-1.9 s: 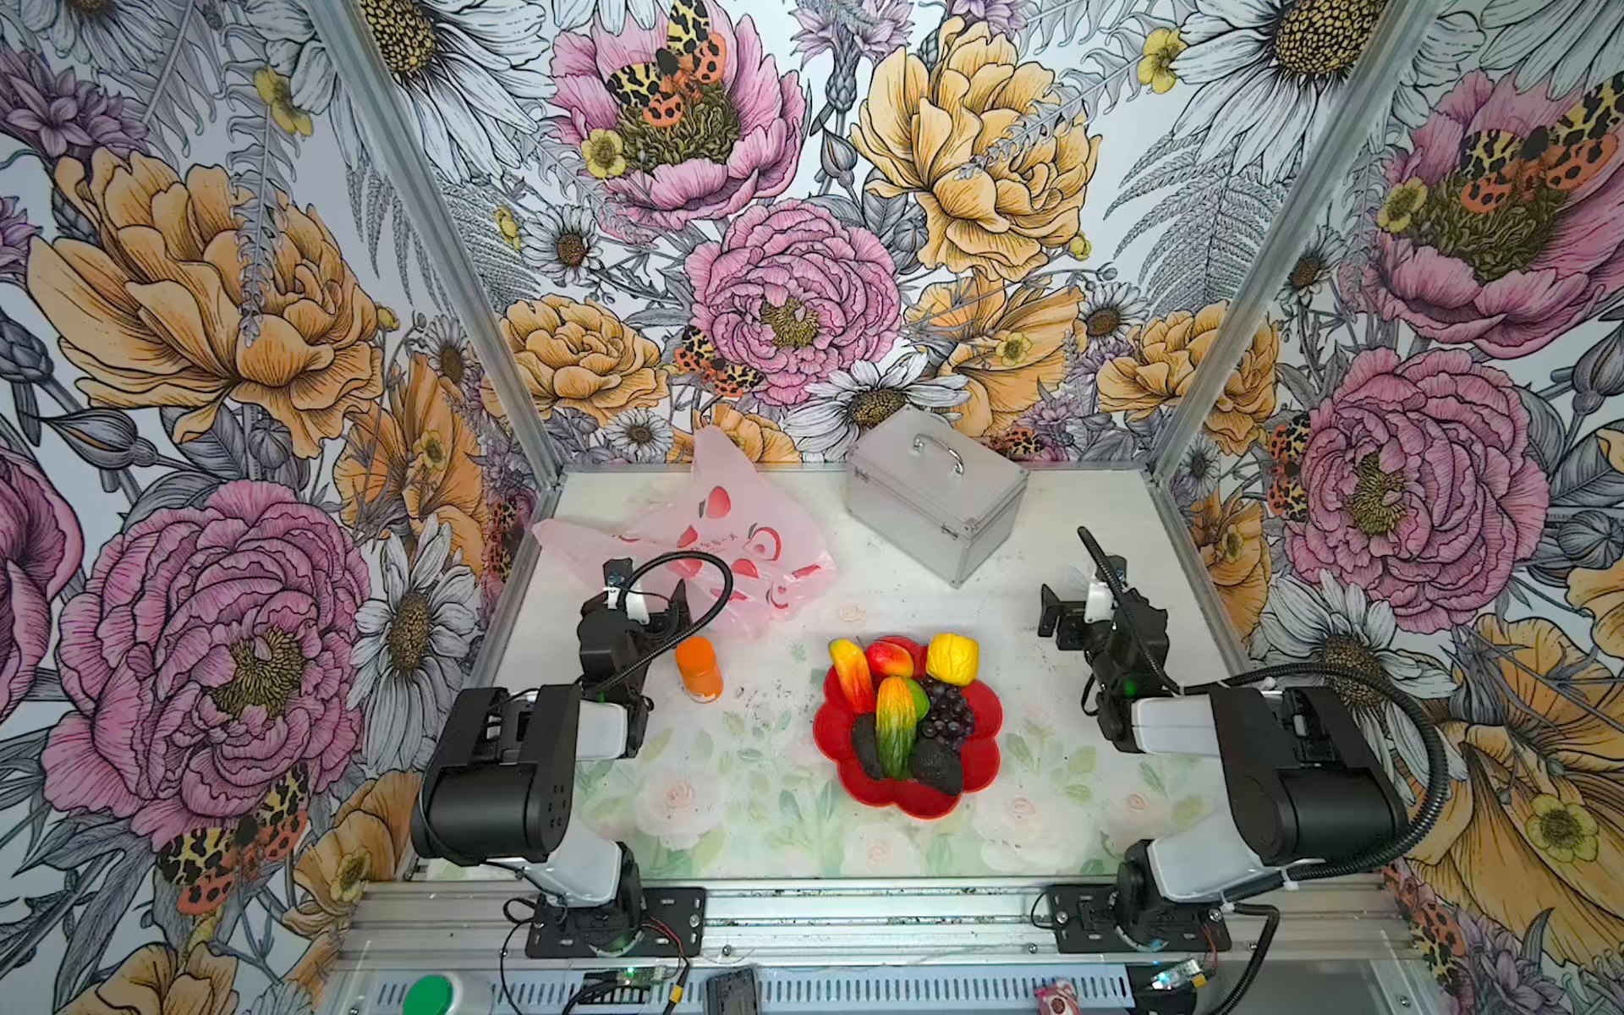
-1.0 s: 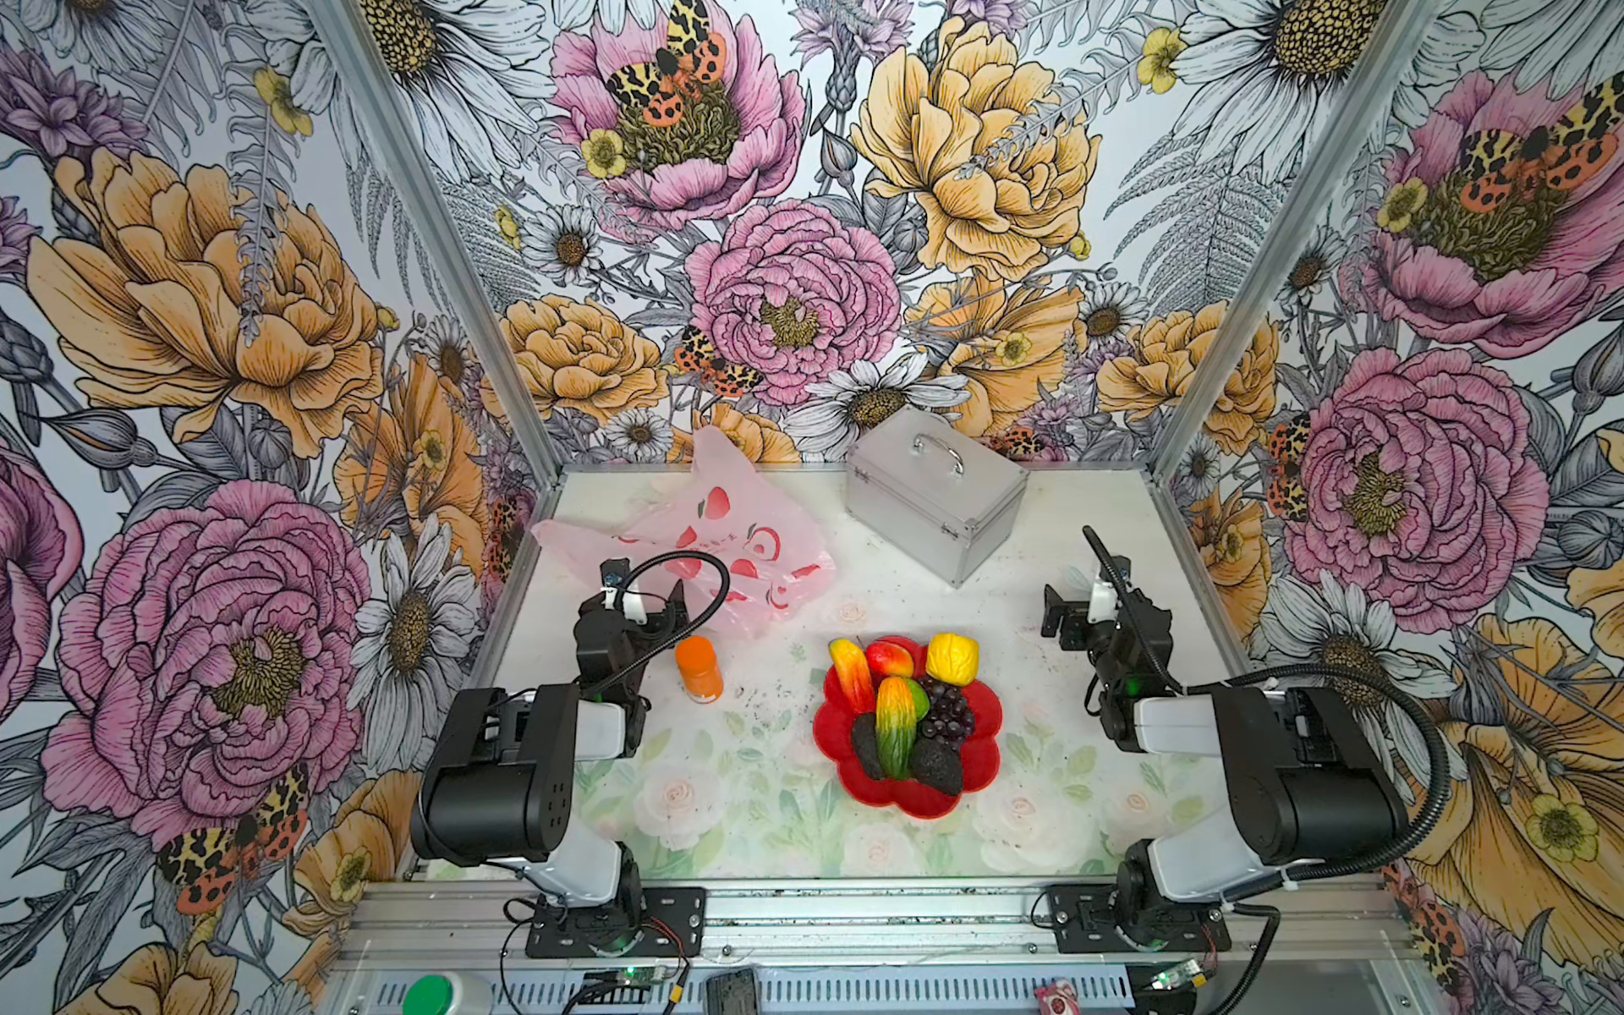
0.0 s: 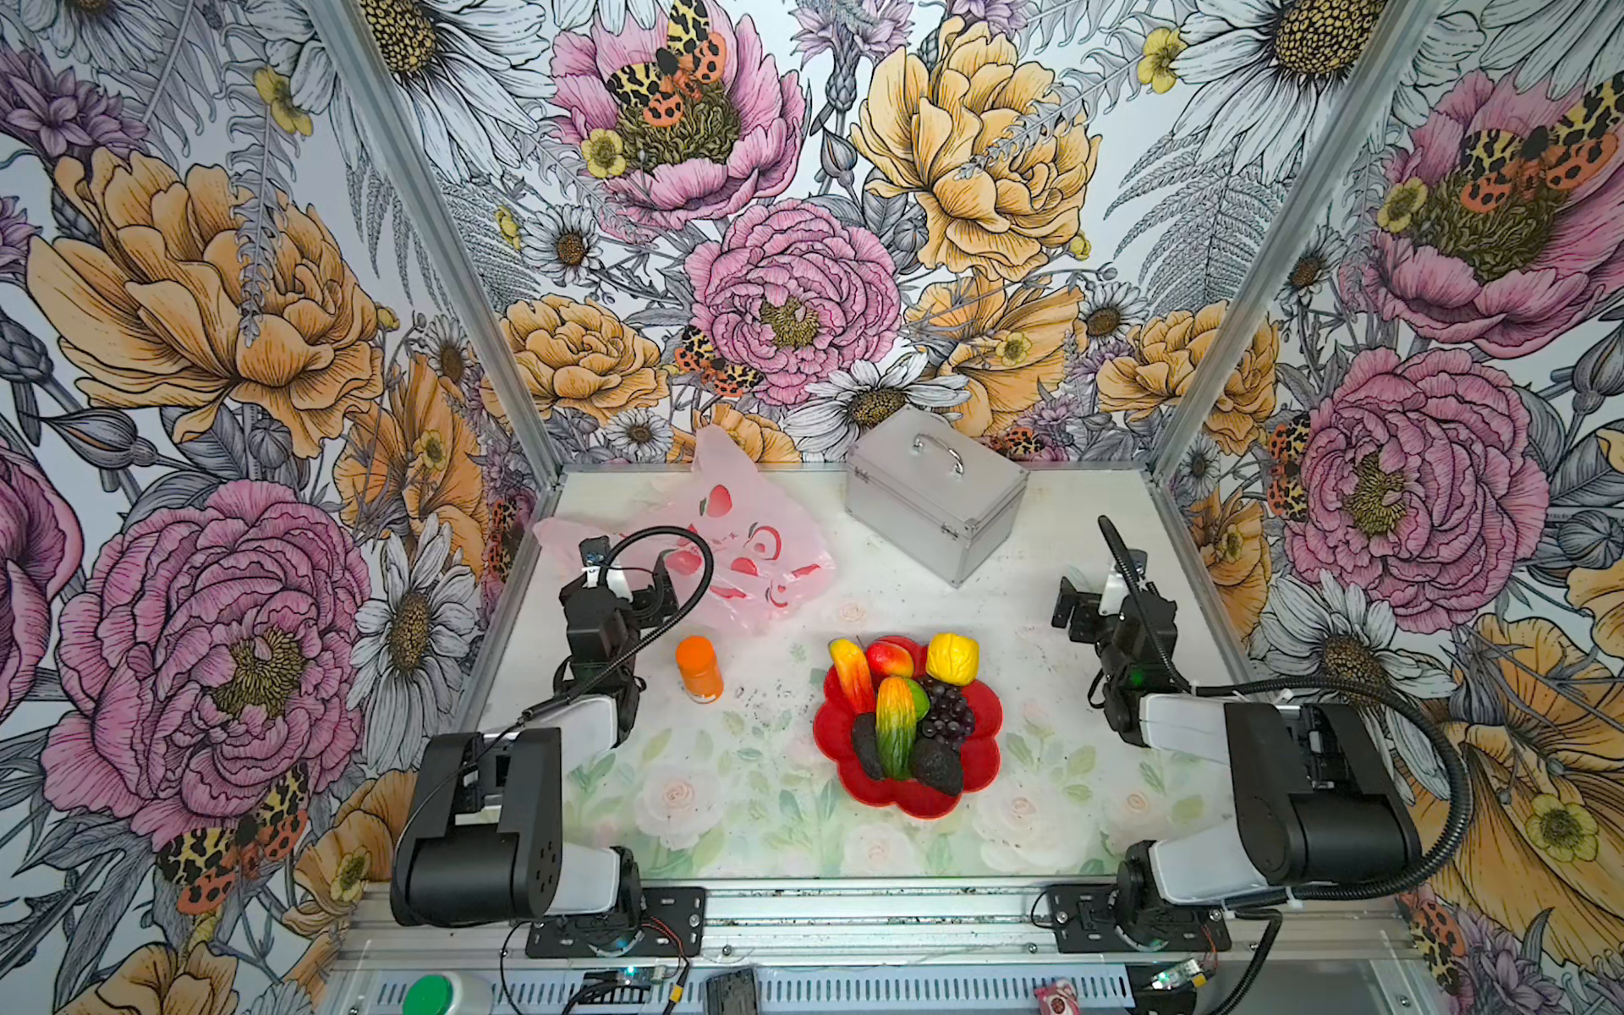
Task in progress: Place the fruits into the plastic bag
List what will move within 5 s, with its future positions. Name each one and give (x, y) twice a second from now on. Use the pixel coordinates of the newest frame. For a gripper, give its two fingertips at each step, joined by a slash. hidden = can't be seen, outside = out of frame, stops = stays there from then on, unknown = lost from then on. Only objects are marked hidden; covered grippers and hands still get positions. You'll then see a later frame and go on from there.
pink plastic bag: (710, 540) (710, 540) (710, 540) (710, 540) (710, 540) (710, 540) (710, 540) (710, 540) (715, 540) (716, 514) (762, 467)
robot's left gripper: (597, 571)/(661, 561) (565, 586)/(632, 565) (535, 622)/(602, 588) (531, 632)/(591, 587) (565, 605)/(615, 557) (608, 629)/(631, 565) (627, 649)/(631, 580) (643, 616)/(657, 554) (671, 585)/(687, 542) (689, 530)/(690, 529) (763, 433)/(763, 433)
robot's right gripper: (1064, 581)/(1129, 589) (1082, 576)/(1148, 590) (1086, 585)/(1149, 606) (1090, 589)/(1150, 617) (1076, 575)/(1126, 609) (1052, 571)/(1092, 610) (1038, 572)/(1079, 609) (1029, 576)/(1072, 610) (1023, 581)/(1067, 614) (1020, 574)/(1064, 606) (1026, 568)/(1070, 602)

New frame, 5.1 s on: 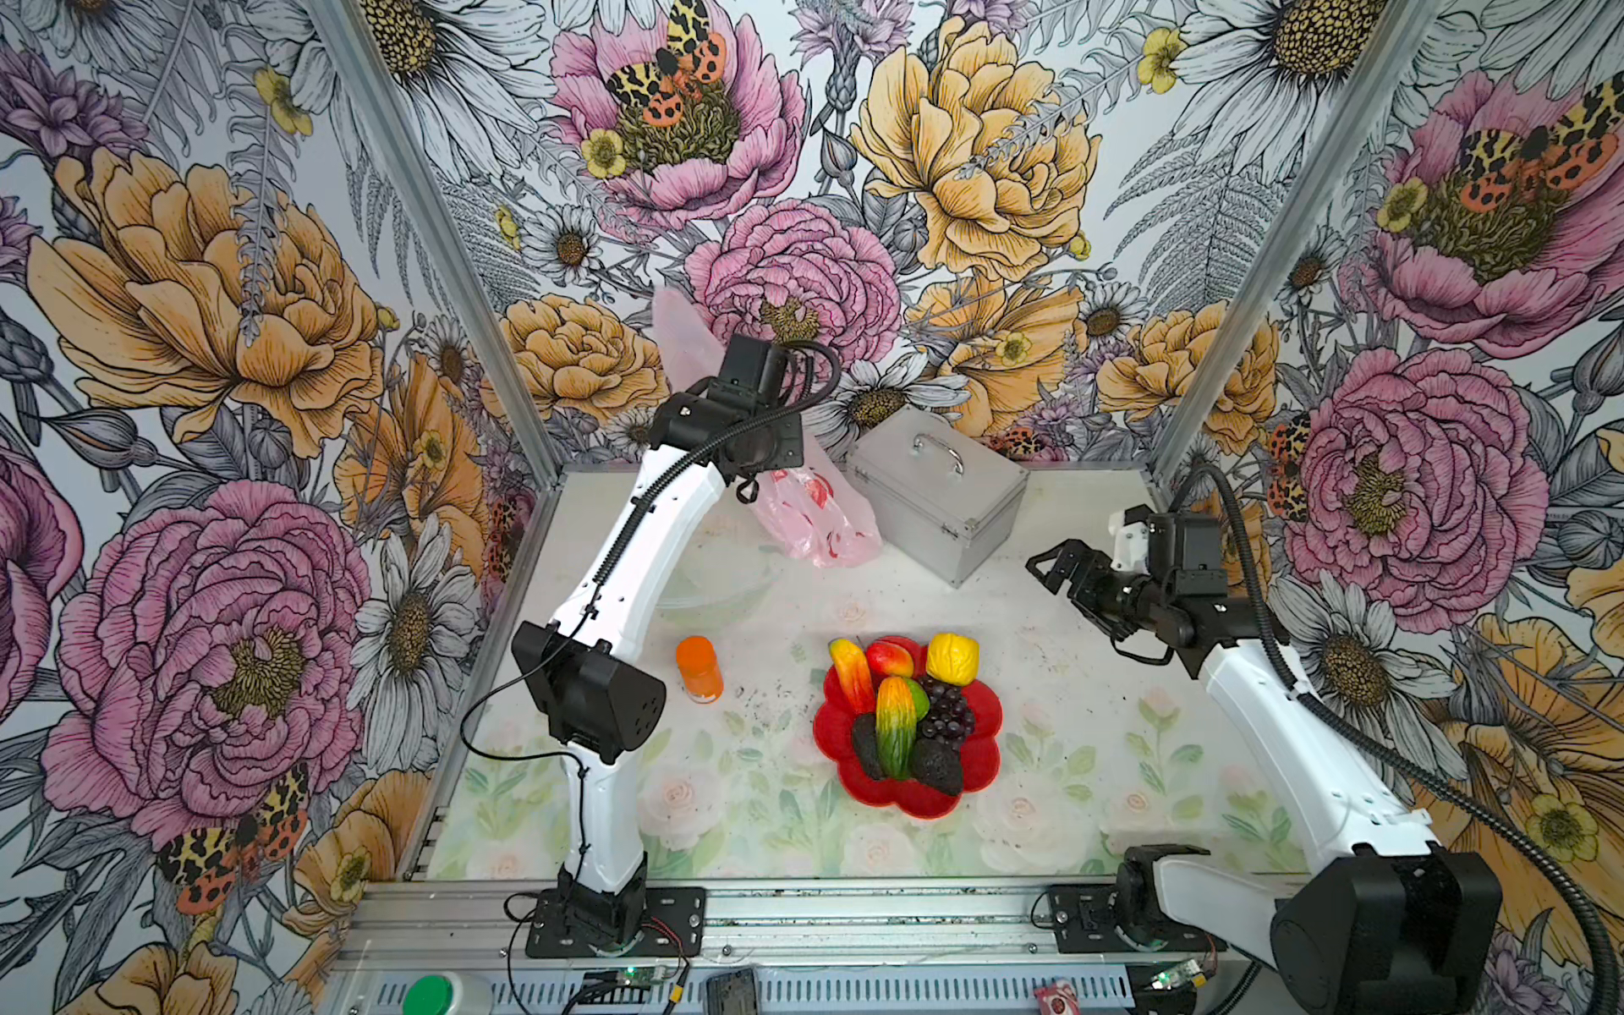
pink plastic bag: (774, 457) (790, 446) (812, 431) (792, 500) (792, 482) (795, 489) (803, 494) (813, 496) (822, 502) (829, 512) (839, 518)
robot's left gripper: (774, 444)/(776, 444) (769, 443)/(770, 444) (778, 440)/(779, 440) (727, 418)/(728, 419) (722, 415)/(723, 415) (730, 415)/(732, 416) (749, 420)/(750, 421) (758, 421)/(759, 422) (747, 420)/(748, 420) (717, 438)/(752, 448) (679, 471)/(761, 479)
robot's right gripper: (1028, 564)/(1071, 598) (1031, 557)/(1072, 594) (1042, 538)/(1084, 576) (1063, 460)/(1102, 496) (1023, 470)/(1032, 535) (1017, 471)/(1003, 551) (978, 473)/(965, 551) (961, 495)/(954, 529) (967, 511)/(966, 512) (965, 473)/(965, 474) (947, 427)/(947, 428)

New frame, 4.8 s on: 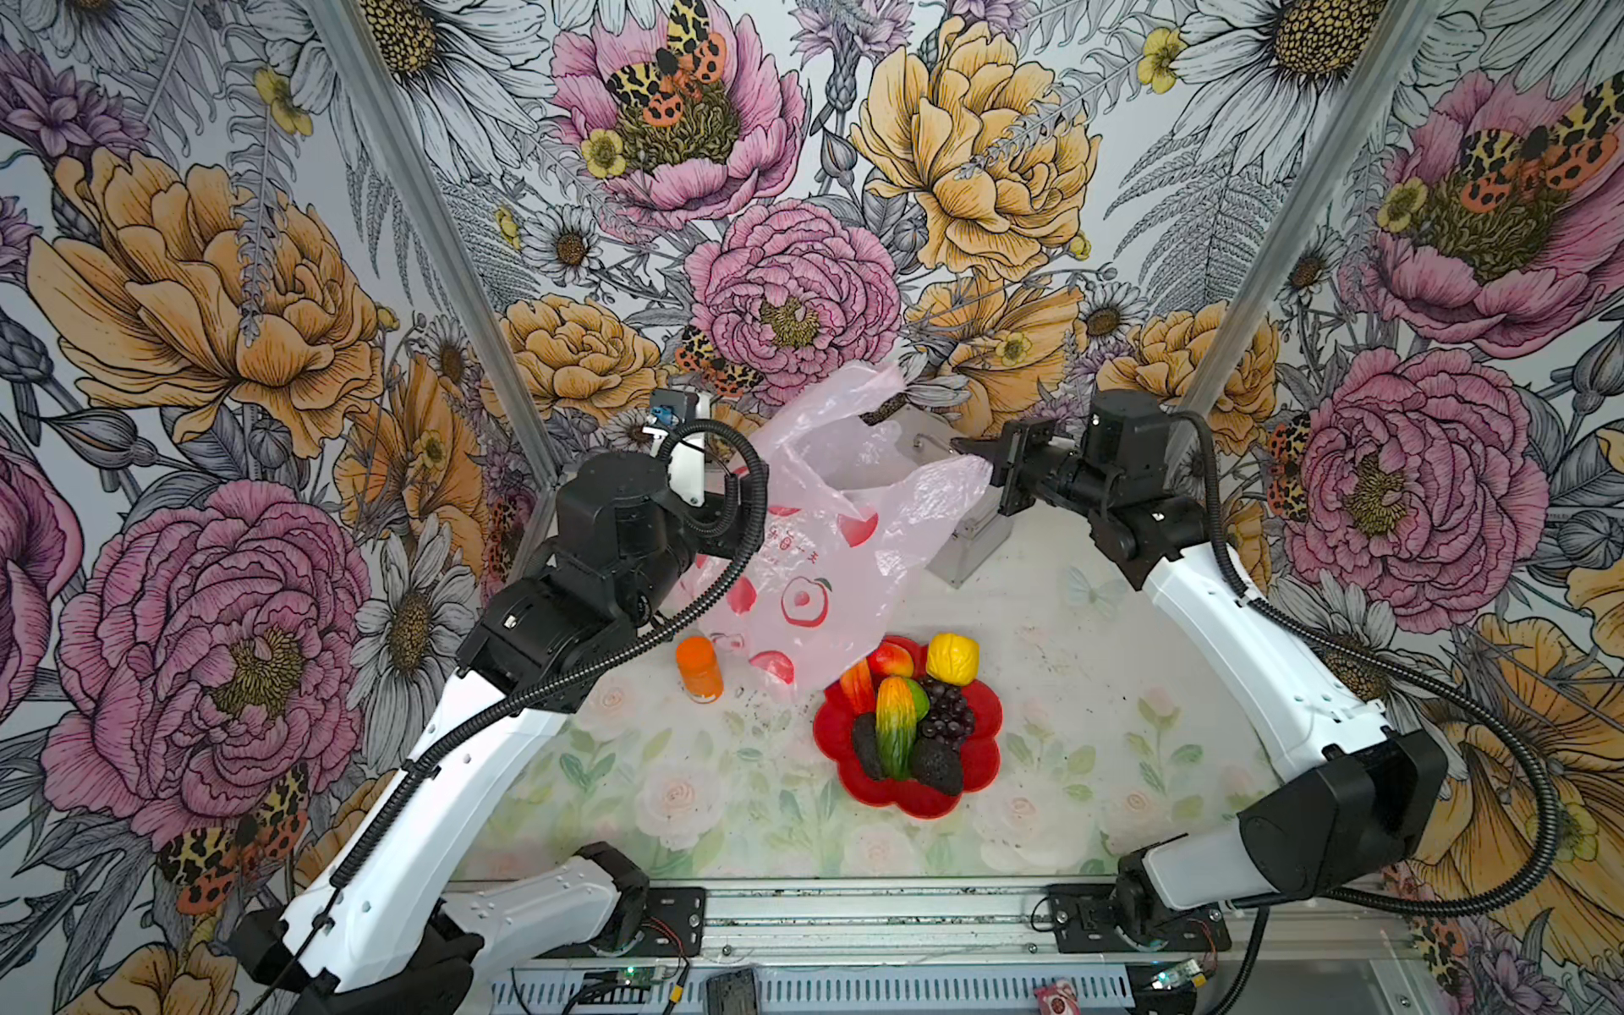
pink plastic bag: (825, 525) (867, 502) (899, 473) (912, 497) (908, 527) (908, 533) (907, 533) (874, 536) (843, 461) (827, 335) (803, 402)
robot's left gripper: (686, 457)/(766, 471) (653, 493)/(726, 483) (635, 503)/(697, 479) (652, 496)/(713, 469) (701, 514)/(761, 490) (703, 548)/(762, 526) (738, 525)/(777, 510) (742, 503)/(743, 502) (708, 447)/(709, 446) (677, 296)/(679, 297) (691, 548)/(692, 548)
robot's right gripper: (954, 441)/(953, 442) (938, 370)/(938, 371) (917, 298)/(917, 299) (940, 375)/(940, 376) (948, 435)/(949, 435) (965, 435)/(967, 435) (968, 448)/(970, 448) (976, 456)/(978, 456) (941, 419)/(942, 419) (1050, 197)/(1052, 196) (900, 545)/(901, 544)

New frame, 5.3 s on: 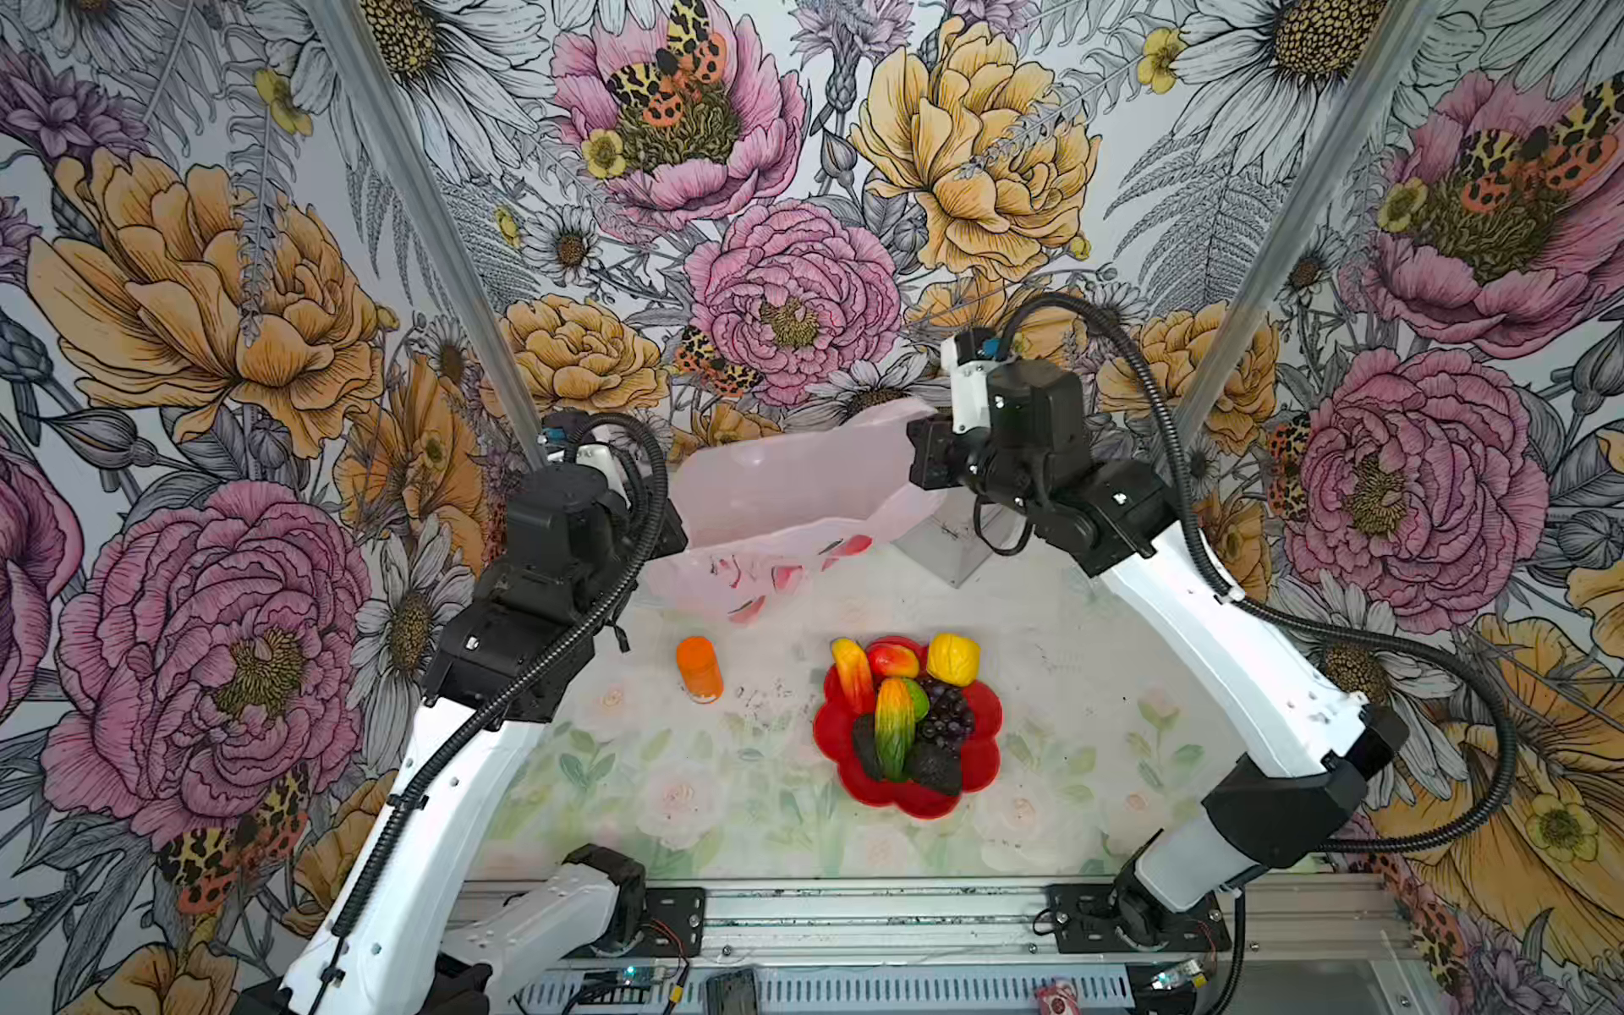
pink plastic bag: (792, 507) (802, 548) (800, 507) (797, 465) (782, 486) (767, 485) (766, 515) (787, 521) (794, 525) (803, 528) (811, 533)
robot's left gripper: (661, 482)/(663, 482) (681, 468)/(682, 468) (738, 194)/(739, 194) (718, 537)/(719, 537) (669, 528)/(670, 527) (660, 517)/(661, 517) (697, 576)/(698, 576) (741, 594)/(742, 594) (764, 599)/(765, 599) (782, 607)/(783, 606) (795, 611)/(795, 610)
robot's right gripper: (909, 429)/(911, 429) (890, 433)/(891, 433) (1073, 135)/(1075, 135) (872, 540)/(873, 540) (875, 459)/(876, 459) (846, 425)/(847, 425) (870, 520)/(871, 520) (906, 526)/(942, 530) (902, 522)/(958, 537) (936, 494)/(991, 513) (954, 533)/(1011, 554)

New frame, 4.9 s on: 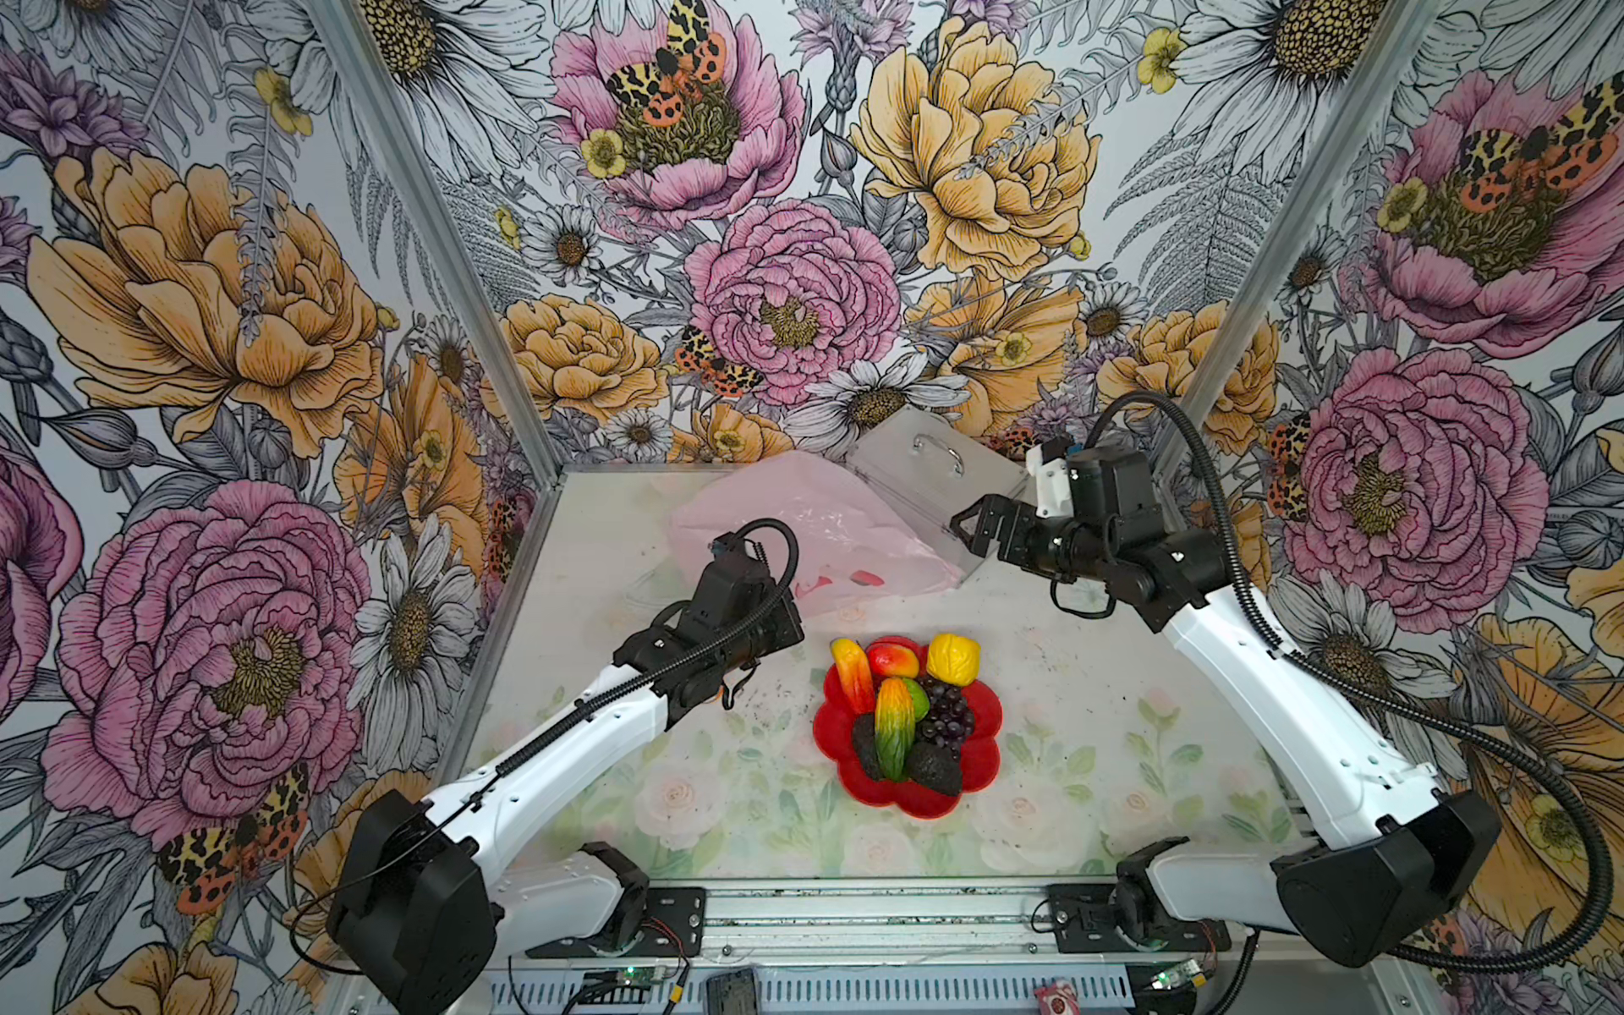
yellow fruit: (952, 660) (952, 660) (952, 660) (952, 660) (951, 660) (950, 662) (949, 648) (928, 617) (898, 607) (865, 618) (837, 636)
robot's left gripper: (795, 611)/(796, 610) (793, 609)/(794, 609) (788, 607)/(789, 607) (782, 603)/(782, 603) (780, 605)/(781, 604) (780, 605)/(781, 605) (781, 604)/(782, 604) (785, 603)/(786, 603) (797, 600)/(798, 600) (820, 586)/(821, 586) (825, 583)/(826, 582)
robot's right gripper: (953, 523)/(1009, 543) (959, 607)/(1021, 629) (949, 638)/(1012, 656) (924, 653)/(989, 665) (925, 653)/(982, 663) (929, 651)/(970, 658) (936, 631)/(974, 644) (913, 594)/(941, 622) (882, 576)/(903, 611) (858, 595)/(875, 632) (829, 610)/(844, 646)

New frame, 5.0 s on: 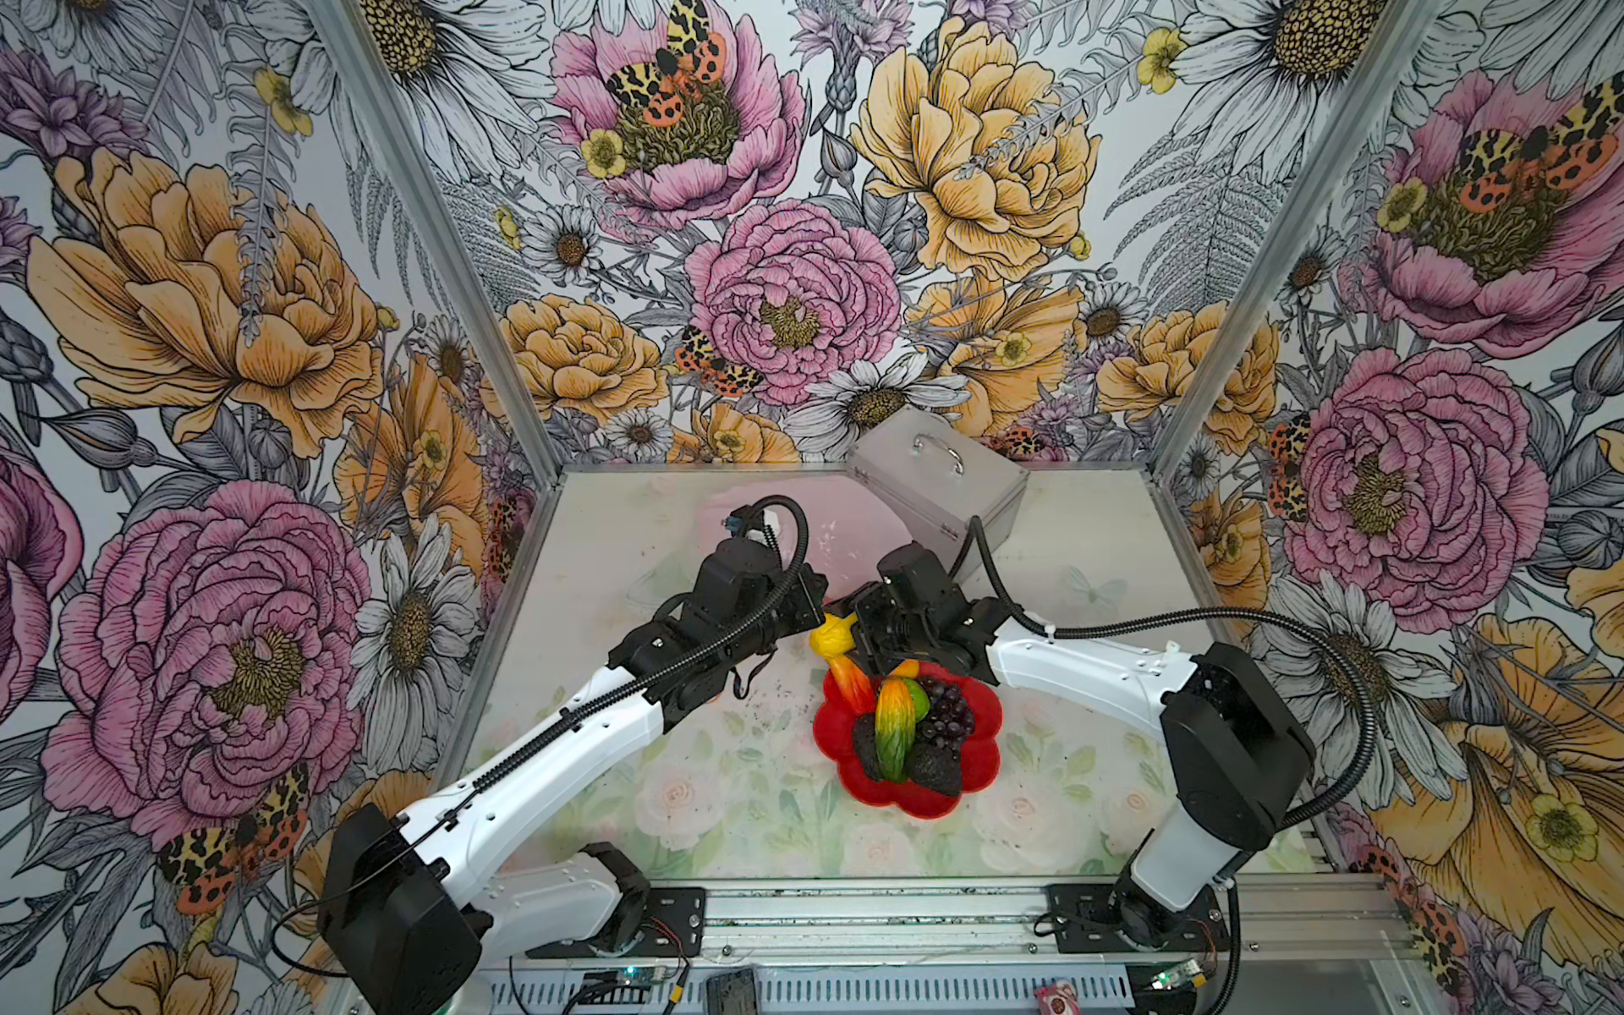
yellow fruit: (835, 637) (830, 573) (846, 577) hidden hidden hidden hidden hidden hidden hidden hidden
robot's left gripper: (826, 582)/(827, 581) (839, 586)/(840, 586) (834, 590)/(835, 590) (826, 589)/(827, 589) (824, 588)/(825, 588) (819, 591)/(819, 591) (811, 604)/(811, 603) (806, 612)/(806, 612) stops
robot's right gripper: (827, 608)/(842, 645) (822, 557)/(833, 594) (845, 551)/(855, 586) (843, 557)/(854, 594) (842, 516)/(858, 570) (845, 515)/(863, 569) (865, 493)/(885, 546) (881, 461)/(908, 509) (894, 477)/(924, 520) (896, 545)/(941, 578) (876, 657)/(937, 658)

